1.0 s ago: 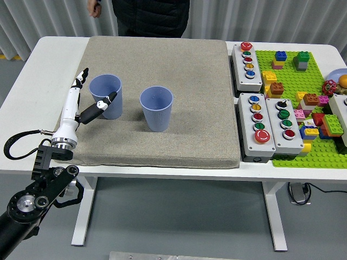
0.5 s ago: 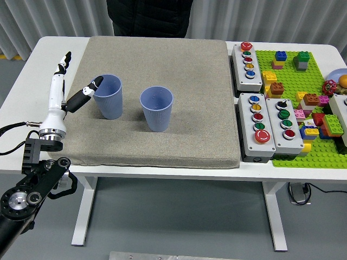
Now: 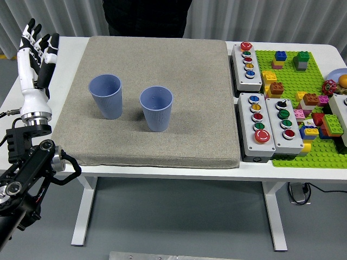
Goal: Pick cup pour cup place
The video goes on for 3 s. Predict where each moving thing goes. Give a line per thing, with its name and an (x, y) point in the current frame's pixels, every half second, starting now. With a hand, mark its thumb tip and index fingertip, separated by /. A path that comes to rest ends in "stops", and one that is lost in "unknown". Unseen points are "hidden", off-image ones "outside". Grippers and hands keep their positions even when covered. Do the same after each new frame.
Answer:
blue plastic cup: (107, 96) (107, 96) (107, 96) (107, 96) (111, 92) (135, 82) (162, 75)
robot hand: (56, 34)/(33, 19) (25, 42)/(21, 21) (0, 47)/(12, 22) (0, 37)/(15, 22) (0, 36)/(16, 22) (0, 33)/(19, 23) (1, 28)/(23, 26)
human hand on the left: outside outside (115, 16)/(111, 19) (116, 16)/(113, 19) (113, 16)/(110, 19) (112, 35)/(110, 39) (113, 62)/(114, 68)
human hand on the right: outside outside (104, 94)/(121, 109) (105, 100)/(116, 117) (109, 98)/(119, 112) (131, 88)/(142, 101) (157, 80)/(170, 93)

